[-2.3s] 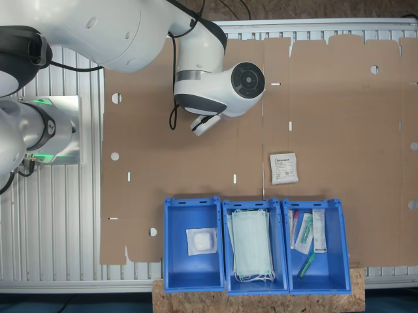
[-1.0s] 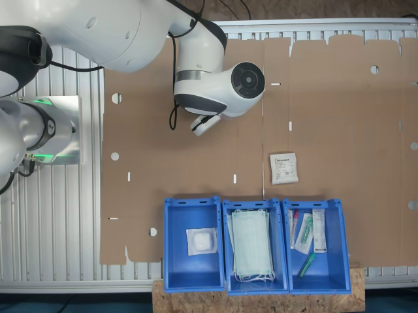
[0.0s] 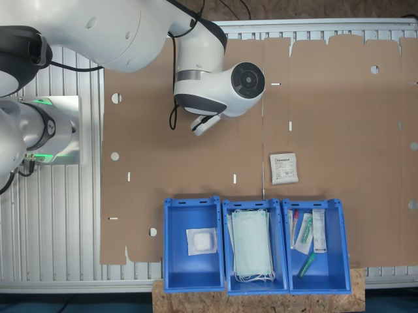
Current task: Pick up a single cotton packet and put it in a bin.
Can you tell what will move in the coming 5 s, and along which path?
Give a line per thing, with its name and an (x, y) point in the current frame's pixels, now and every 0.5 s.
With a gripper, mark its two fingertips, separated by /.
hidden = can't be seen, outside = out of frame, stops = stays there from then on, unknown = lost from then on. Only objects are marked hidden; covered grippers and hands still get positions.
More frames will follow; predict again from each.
gripper: (229, 108)/(208, 124) (229, 108)/(208, 124) (232, 106)/(210, 123) (247, 95)/(224, 113) (280, 91)/(254, 111) (315, 108)/(285, 126) (325, 145)/(293, 158) (320, 155)/(287, 163) (317, 156)/(285, 160) (308, 156)/(277, 159) (300, 159)/(271, 161)

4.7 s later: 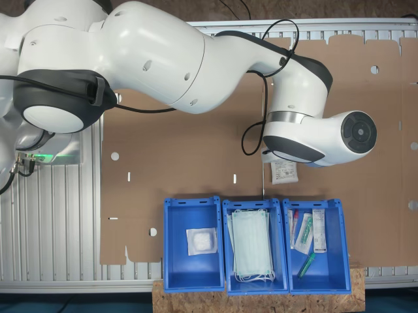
gripper: (305, 156)/(276, 159) (298, 163)/(269, 165) (300, 169)/(273, 171) (300, 169)/(273, 171) (298, 169)/(271, 171) (298, 171)/(272, 173) (298, 172)/(272, 174) (298, 172)/(272, 174) (298, 172)/(272, 174) (298, 172)/(272, 174) (291, 172)/(279, 173)

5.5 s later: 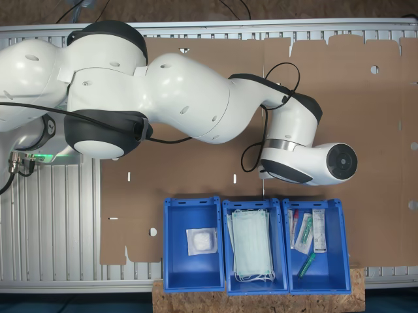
gripper: (287, 173)/(283, 173) (287, 173)/(283, 173) (287, 173)/(283, 173) (289, 172)/(285, 173) (300, 164)/(296, 164) (278, 165)/(273, 166) (228, 177)/(223, 179) (209, 208)/(205, 210) (199, 247)/(194, 248) (199, 254)/(194, 256) (200, 255)/(196, 257)

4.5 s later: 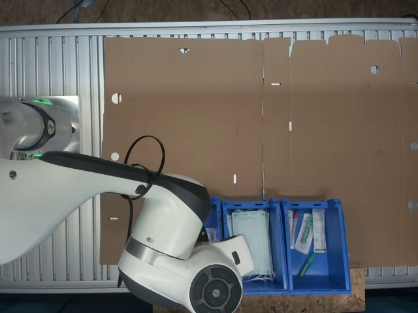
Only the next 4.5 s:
gripper: (199, 254)/(194, 256) (200, 255)/(196, 257) (201, 255)/(197, 257) (207, 252)/(191, 261) (214, 248)/(184, 265) stops

